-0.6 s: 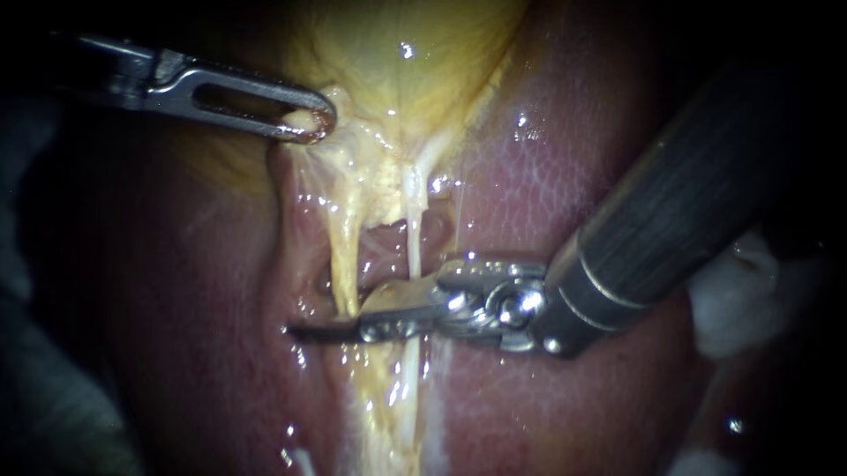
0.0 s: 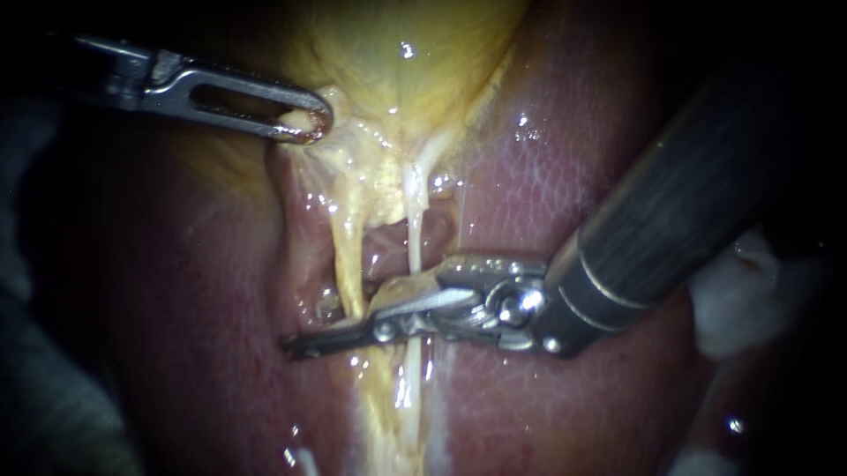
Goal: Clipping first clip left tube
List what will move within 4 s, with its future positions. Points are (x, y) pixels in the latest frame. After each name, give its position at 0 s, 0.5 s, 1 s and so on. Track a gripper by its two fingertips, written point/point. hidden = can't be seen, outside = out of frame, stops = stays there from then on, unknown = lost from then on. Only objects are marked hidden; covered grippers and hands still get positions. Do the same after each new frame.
white surgical clip: (345, 320) (349, 326) (352, 331) (351, 336) (330, 337) (330, 348) (334, 354) (339, 361) (339, 372)
right gripper: (283, 348)/(315, 305) (292, 359)/(314, 310) (301, 370)/(313, 314) (305, 380)/(307, 318) (288, 383)/(283, 321) (292, 395)/(281, 334) (297, 403)/(284, 340) (303, 411)/(289, 349) (302, 422)/(290, 361)

